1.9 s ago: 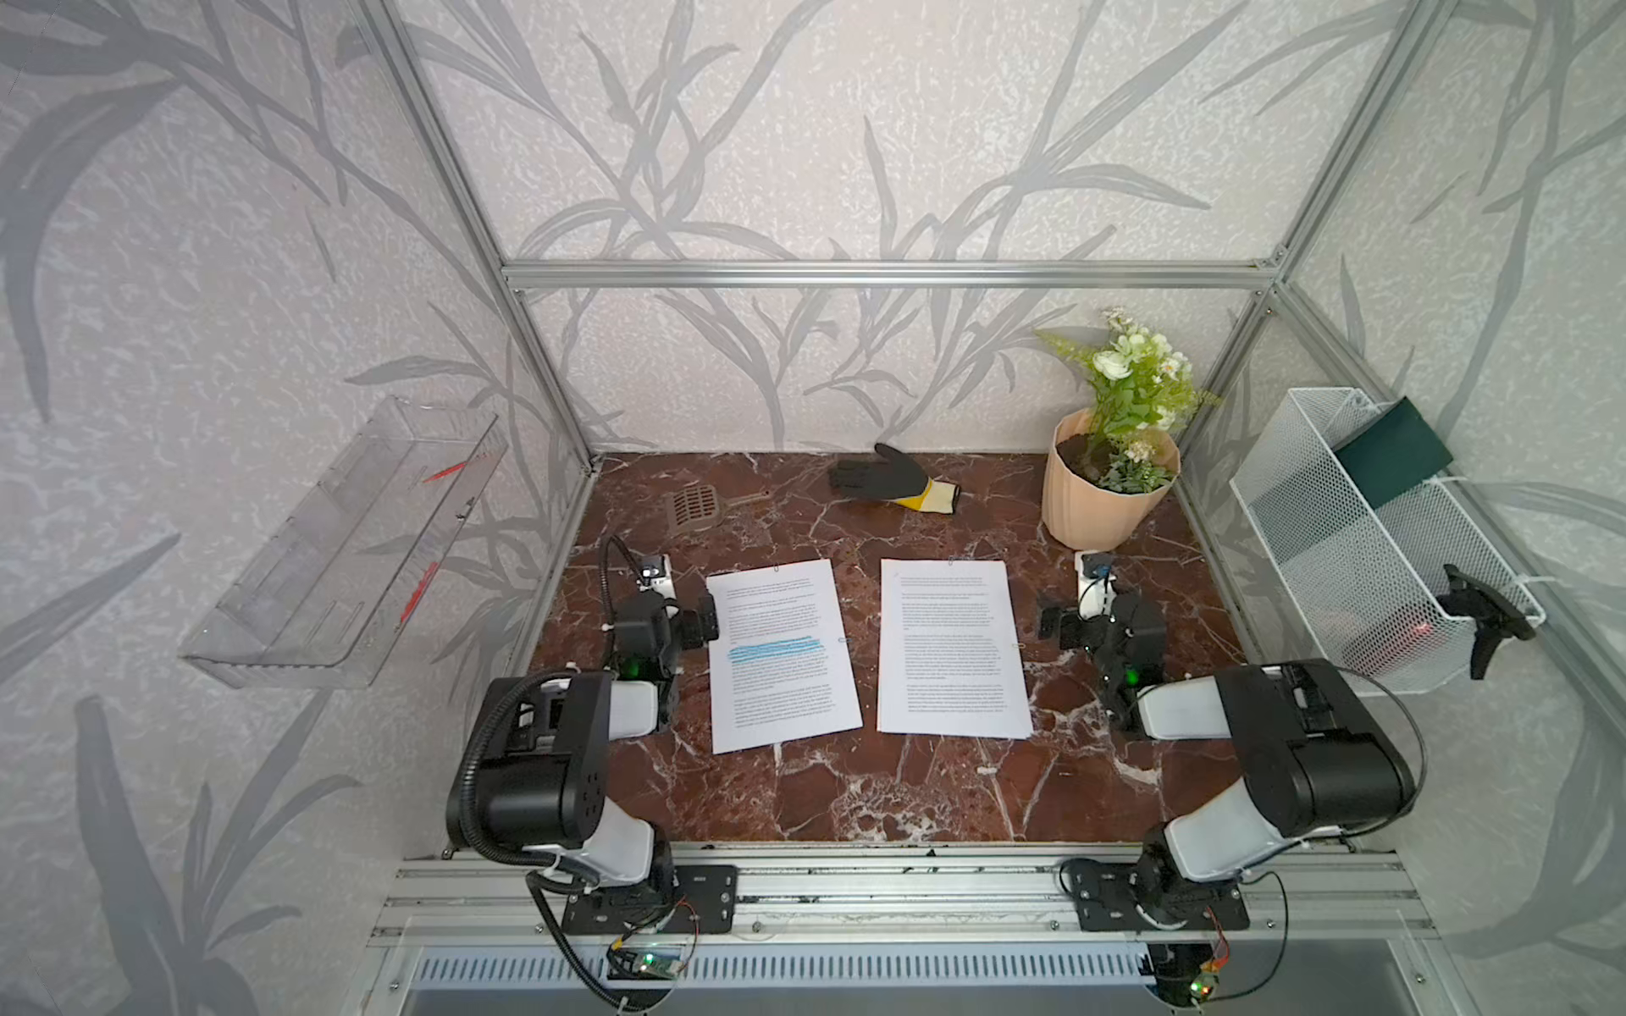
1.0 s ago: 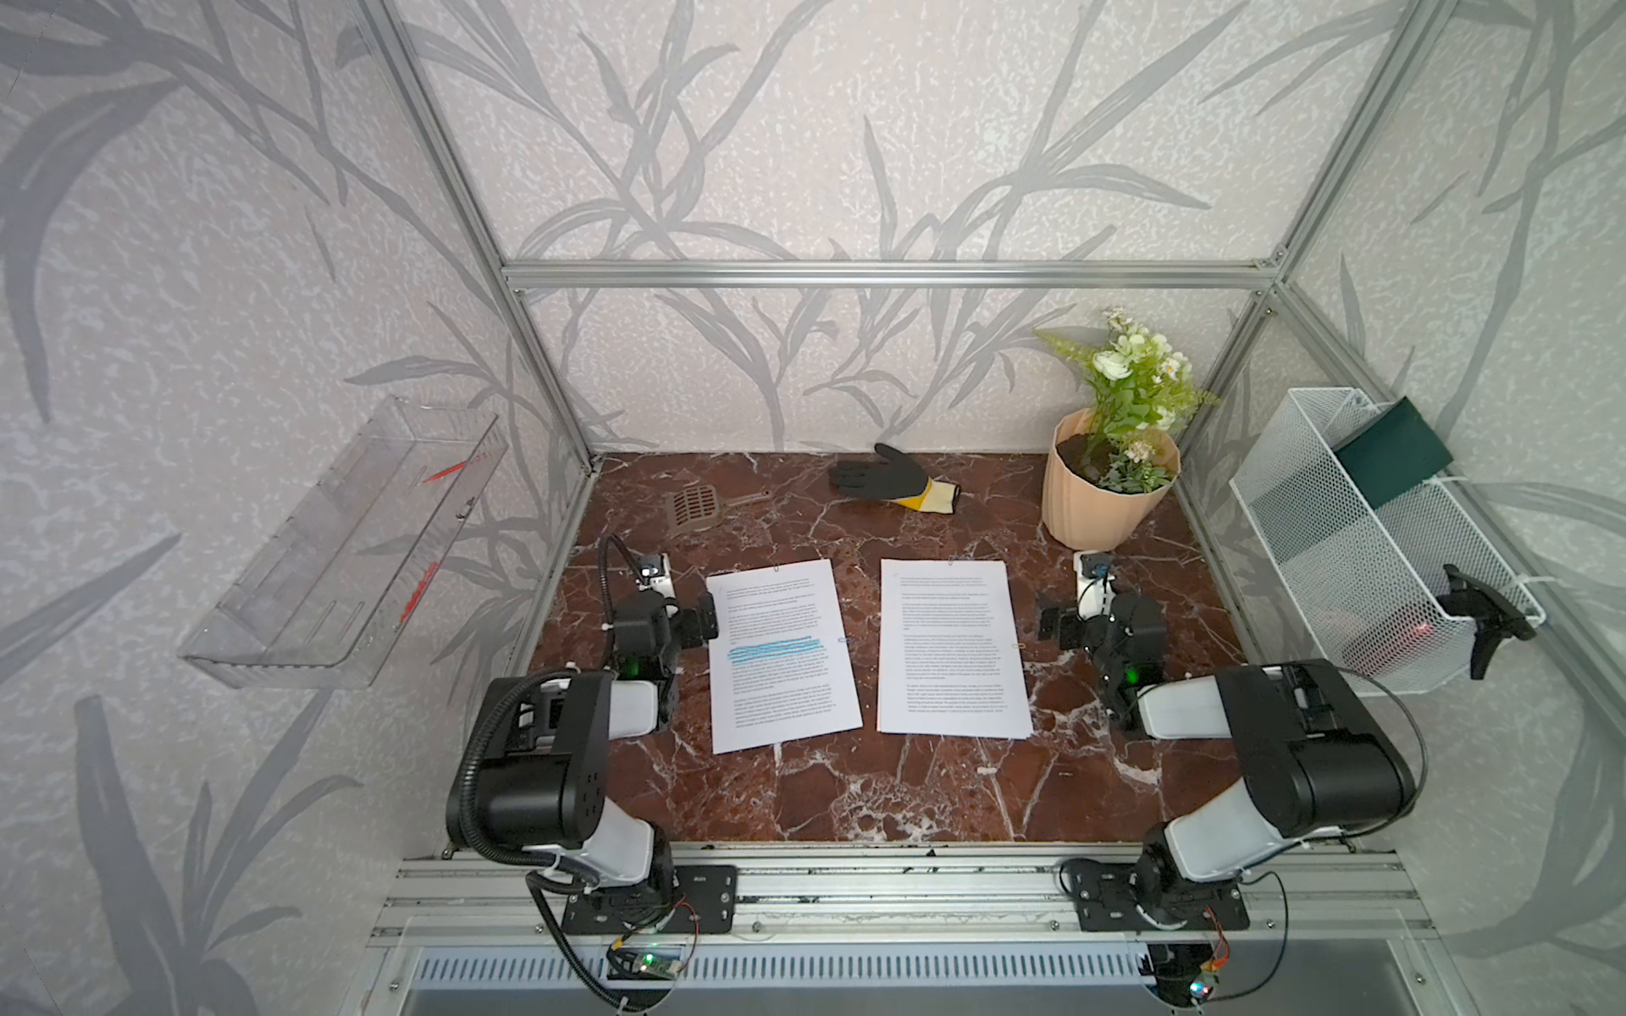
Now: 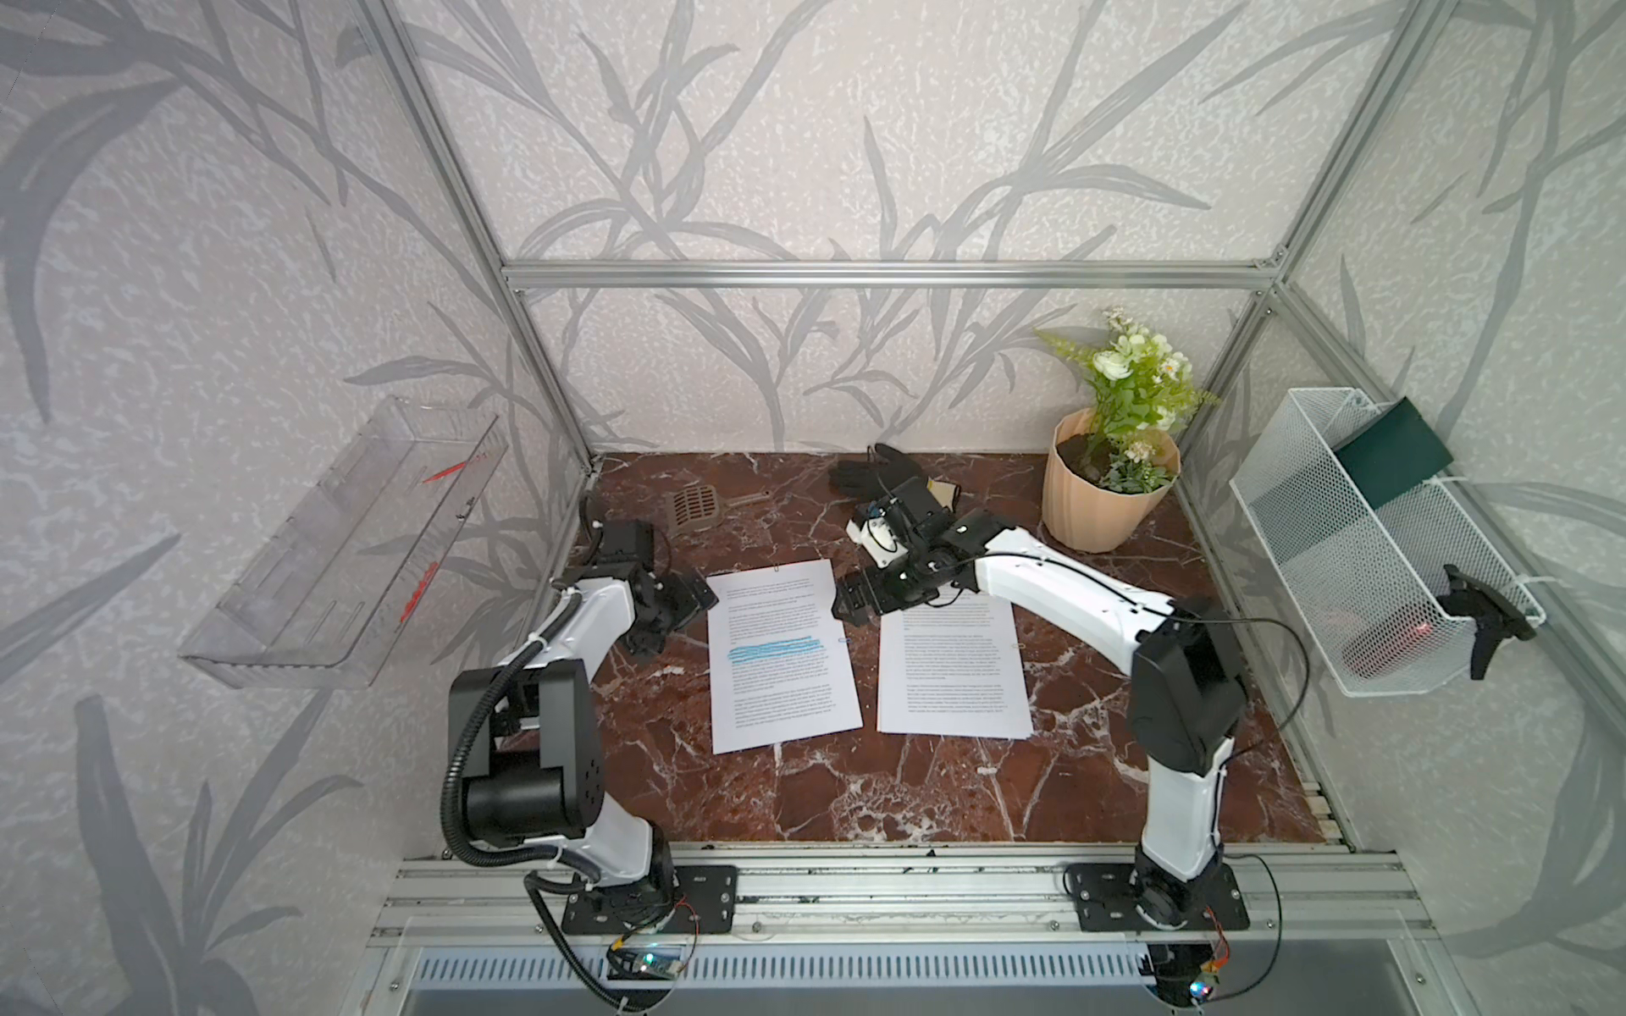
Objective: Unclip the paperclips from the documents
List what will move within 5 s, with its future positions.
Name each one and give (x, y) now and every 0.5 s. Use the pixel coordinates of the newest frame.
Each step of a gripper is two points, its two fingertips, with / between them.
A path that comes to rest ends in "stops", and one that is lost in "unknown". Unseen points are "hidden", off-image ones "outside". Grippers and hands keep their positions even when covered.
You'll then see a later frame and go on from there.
document with blue highlighted text: (780, 653) (780, 653) (780, 653) (785, 655) (785, 655) (786, 656) (790, 663) (799, 678) (803, 683) stops
robot's left gripper: (662, 644)/(709, 602) (683, 622)/(727, 586) (696, 581)/(737, 550) (727, 580)/(754, 550) (690, 561)/(731, 545) (711, 554)/(750, 541) (717, 582)/(755, 567) (721, 605)/(755, 587) (702, 597)/(753, 584) (716, 609)/(766, 590) (738, 613)/(774, 579)
robot's right gripper: (837, 611)/(887, 595) (813, 623)/(856, 615) (812, 617)/(843, 612) (816, 617)/(846, 611) (819, 617)/(850, 610) (822, 620)/(855, 611) (830, 620)/(864, 608) (834, 622)/(871, 607) (851, 667)/(898, 656) (834, 687)/(877, 680) (837, 686)/(879, 678)

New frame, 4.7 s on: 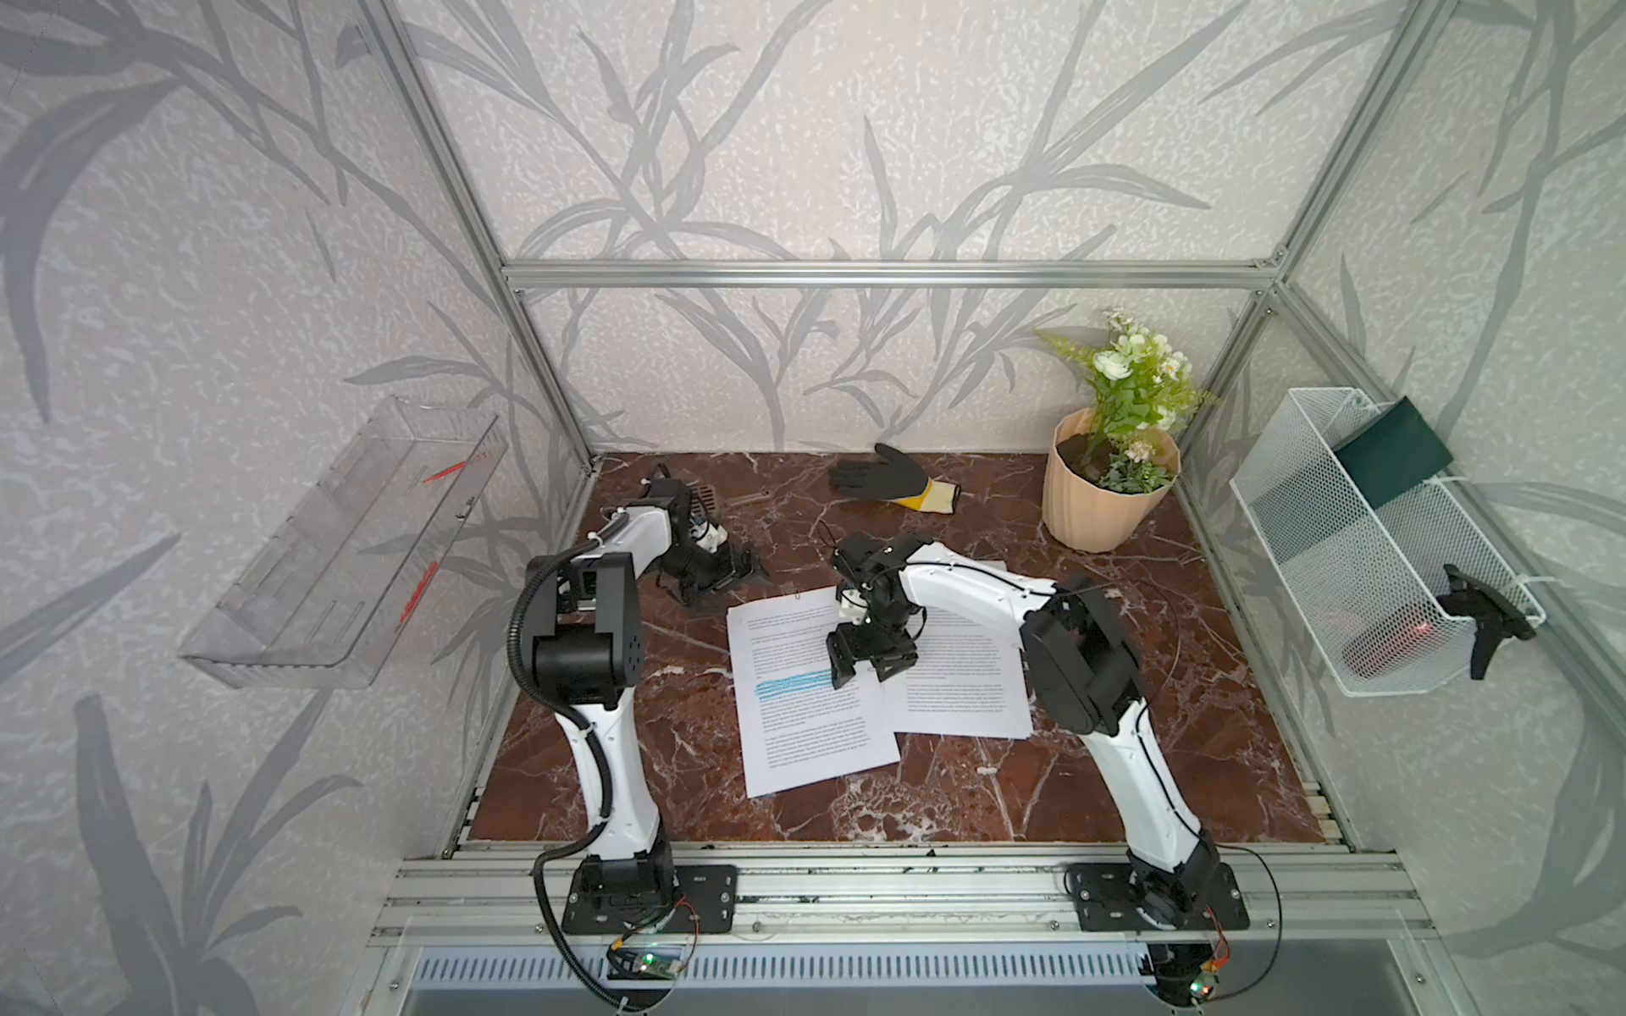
document with blue highlighted text: (808, 688) (813, 691) (817, 693) (825, 696) (825, 699) (823, 706) (817, 704) (816, 702) (818, 697) (821, 683) (802, 620)
small paperclip: (795, 597) (798, 593) (800, 590) (805, 587) (808, 587) hidden (785, 599) (787, 595) (788, 588) (798, 574) (815, 519)
robot's left gripper: (728, 610)/(772, 582) (738, 619)/(773, 583) (748, 609)/(780, 566) (773, 625)/(806, 581) (779, 623)/(811, 581) (783, 641)/(817, 603) (768, 639)/(799, 620) (770, 636)/(788, 626) (774, 616)/(777, 615) (782, 601)/(784, 602) (780, 546)/(782, 547)
robot's right gripper: (836, 686)/(879, 679) (838, 686)/(880, 678) (838, 686)/(880, 677) (838, 685)/(880, 677) (834, 681)/(877, 676) (825, 673)/(867, 670) (826, 672)/(867, 671) (826, 671)/(868, 670) (828, 669)/(870, 669) (852, 657)/(895, 657) (852, 530)/(894, 544)

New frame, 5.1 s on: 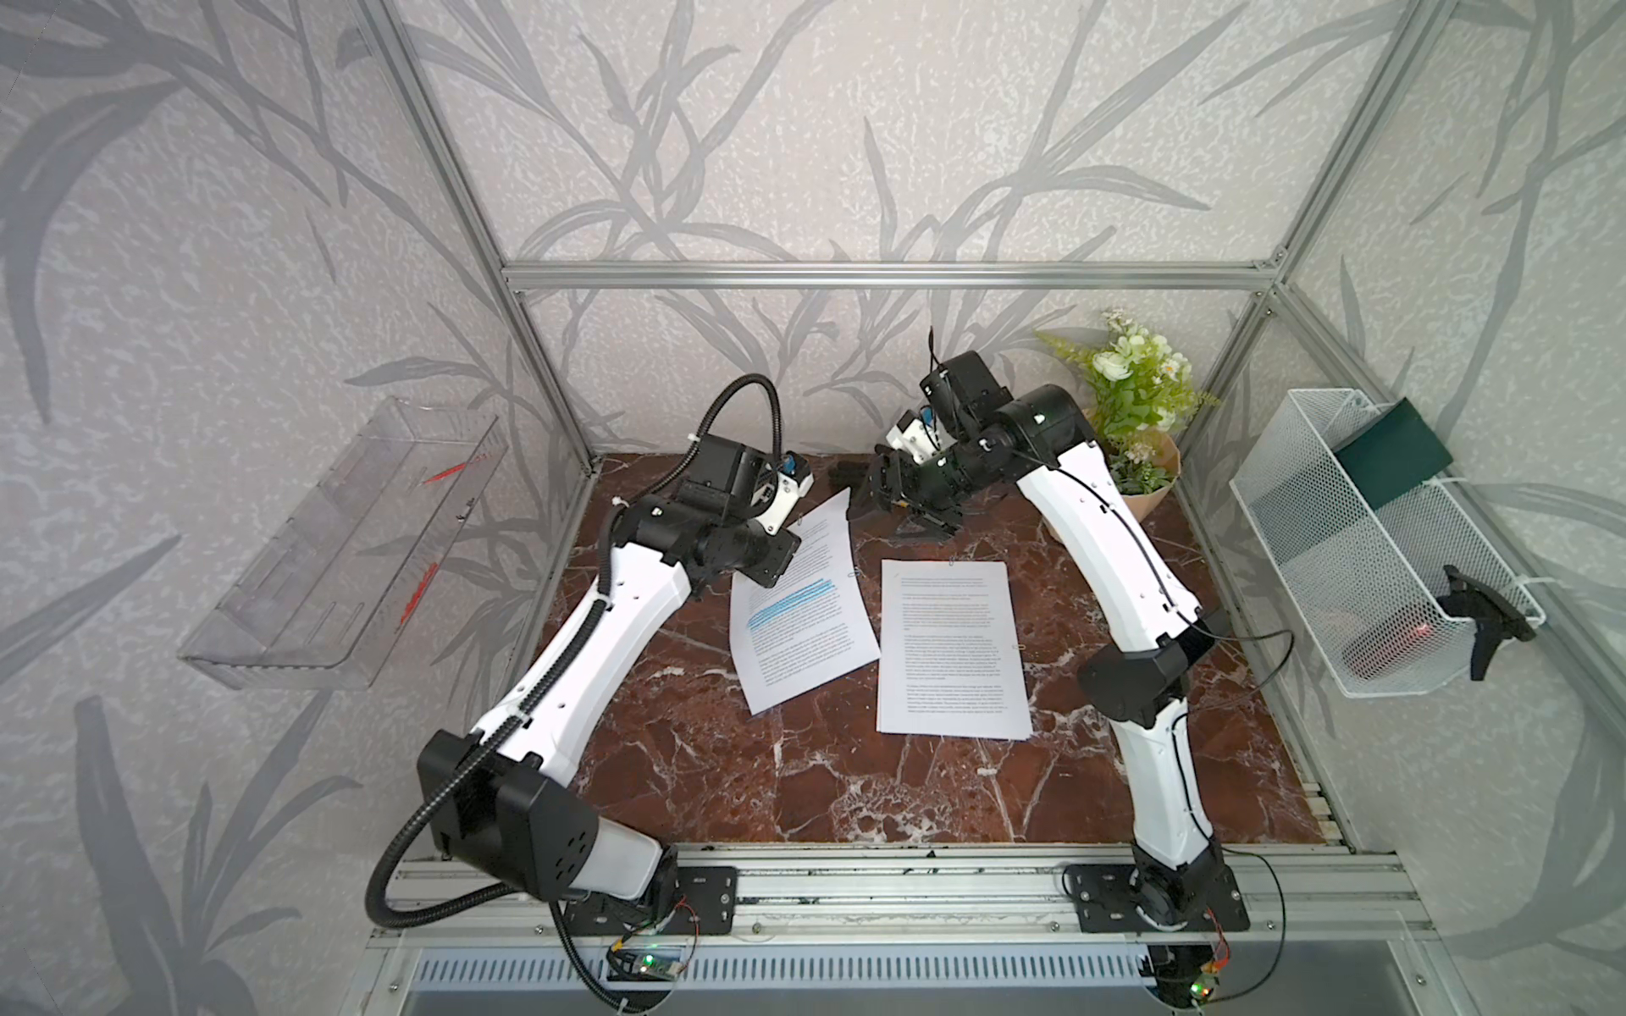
document with blue highlighted text: (798, 607) (800, 588) (802, 568) stops
robot's right gripper: (850, 516)/(889, 535) (818, 515)/(853, 545) (820, 503)/(850, 534) (817, 505)/(838, 528) (821, 508)/(831, 520) (822, 510)/(832, 522) (822, 516)/(830, 524) stops

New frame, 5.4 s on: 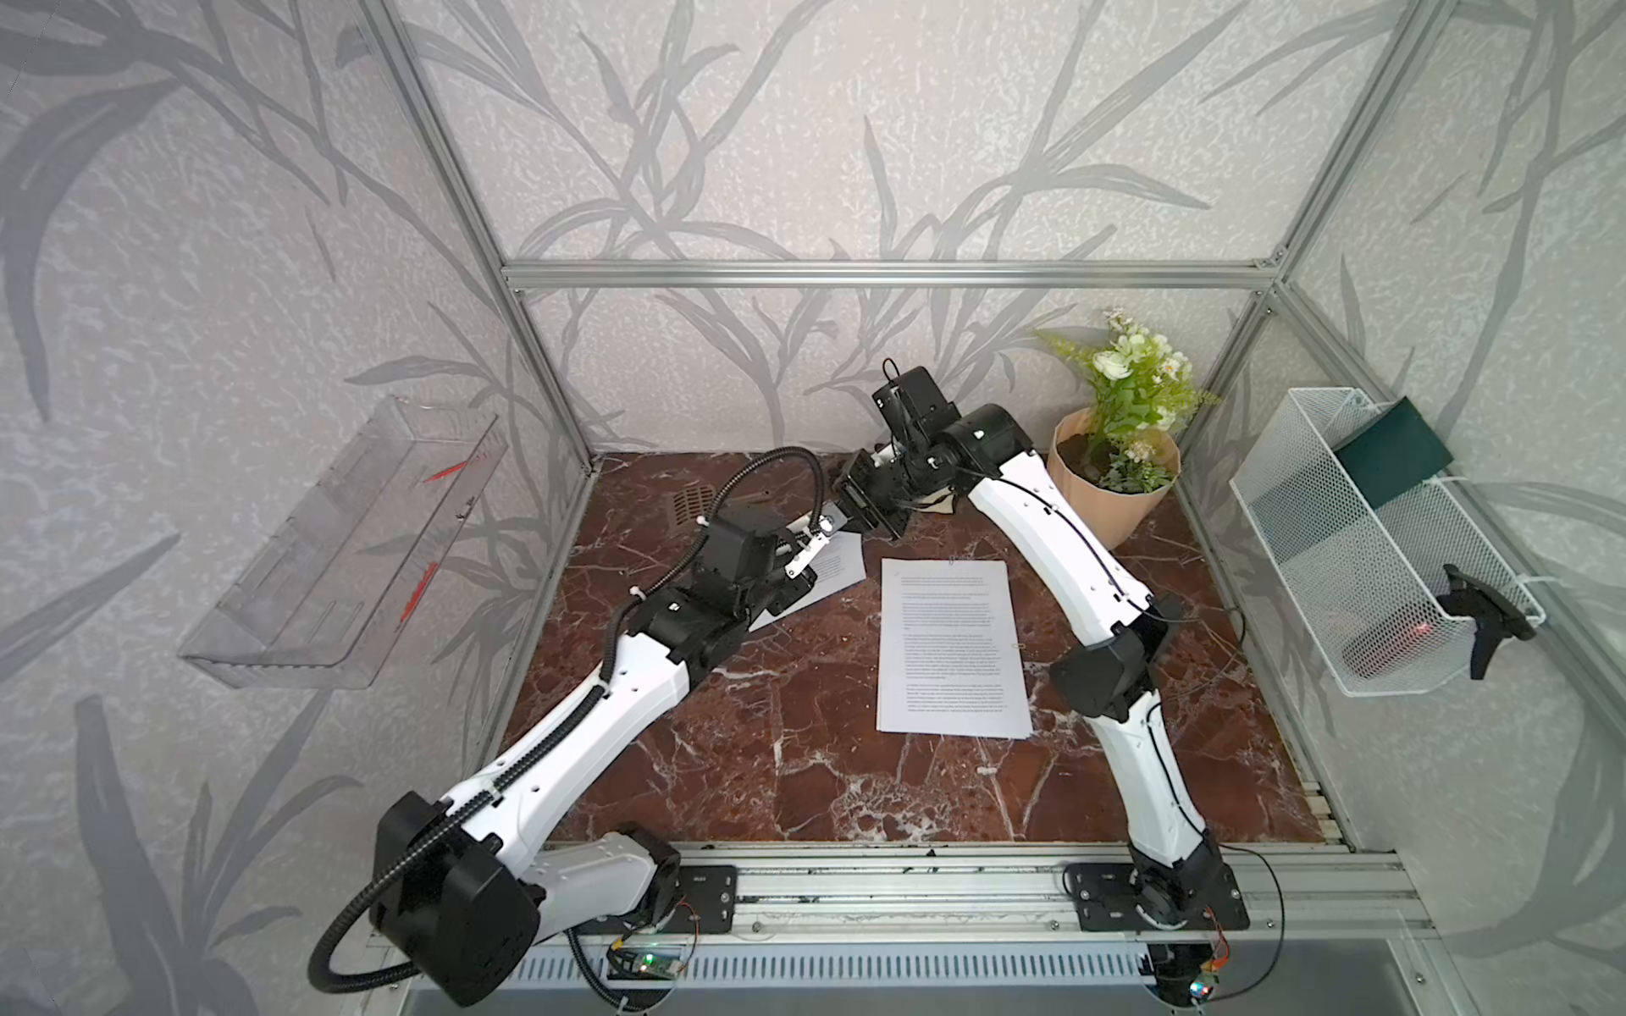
robot's right gripper: (817, 526)/(820, 529) (812, 522)/(819, 529) (811, 521)/(812, 522) (810, 518)/(811, 519) (811, 519)/(812, 520) (803, 493)/(818, 516) (796, 505)/(806, 521) (799, 514)/(806, 523) stops

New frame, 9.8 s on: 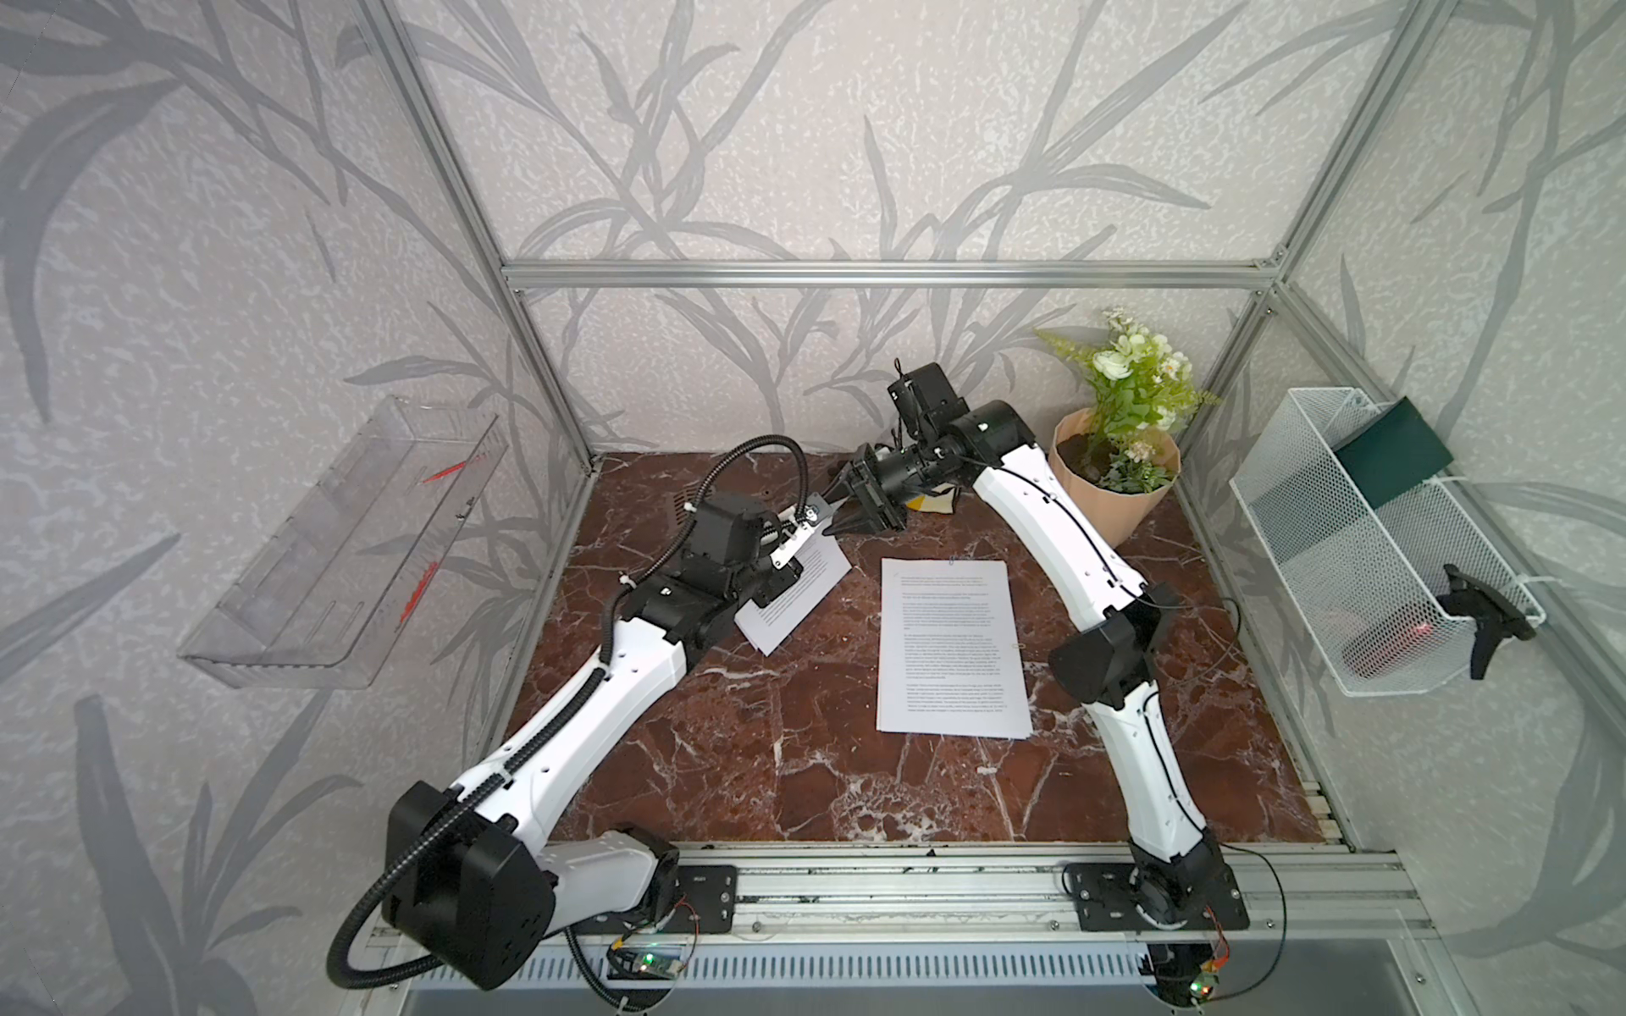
small paperclip: (821, 500) (821, 498) (823, 495) (823, 497) (823, 498) (827, 500) (828, 500) (832, 502) (836, 500) (841, 498) (884, 467)
robot's right gripper: (807, 511)/(822, 533) (804, 513)/(812, 526) (799, 527)/(803, 533) (799, 533)/(806, 544) (804, 520)/(818, 540) (810, 522)/(816, 532) (812, 526)/(813, 528) (813, 524)/(814, 525) (820, 517)/(820, 519) (832, 503)/(833, 505) (884, 470)/(884, 472)

